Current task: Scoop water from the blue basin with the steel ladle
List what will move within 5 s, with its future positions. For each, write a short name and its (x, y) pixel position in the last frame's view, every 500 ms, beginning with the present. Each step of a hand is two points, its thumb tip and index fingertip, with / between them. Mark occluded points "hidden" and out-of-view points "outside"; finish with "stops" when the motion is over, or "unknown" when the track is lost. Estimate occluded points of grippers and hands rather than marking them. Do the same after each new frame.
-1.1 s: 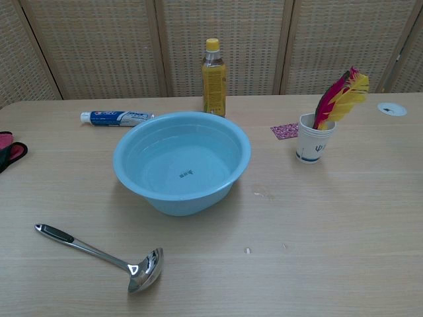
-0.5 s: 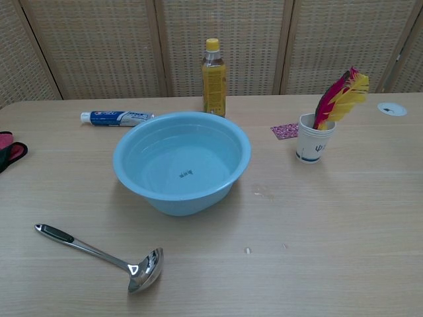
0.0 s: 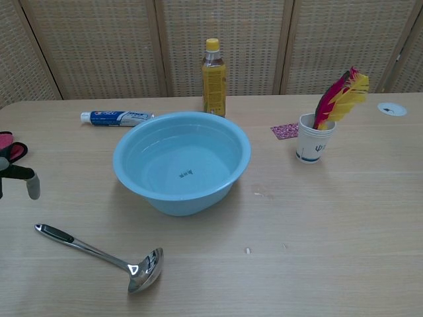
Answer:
steel ladle: (106, 258) (106, 258) (106, 258) (106, 258) (104, 260) (99, 267) (101, 248) (116, 207) (160, 142) (159, 141) (171, 152)
robot hand: (0, 221)/(34, 197) (37, 236)/(55, 219) (58, 241)/(72, 230) (64, 244)/(77, 234) (70, 245)/(81, 237) (67, 237)/(77, 231) (64, 208)/(71, 203) (77, 168)/(85, 163) (118, 112)/(125, 109) (122, 115)/(127, 111) (137, 123)/(142, 120)

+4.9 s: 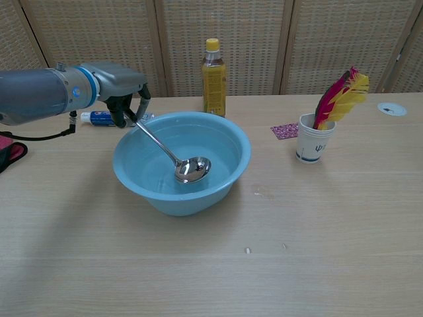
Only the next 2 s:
steel ladle: (167, 150) (184, 158) (186, 159) (186, 136) (183, 113)
robot hand: (133, 122)/(138, 118) (152, 129)/(157, 125) (155, 130)/(161, 127) (153, 104)/(159, 101) (149, 77)/(155, 75)

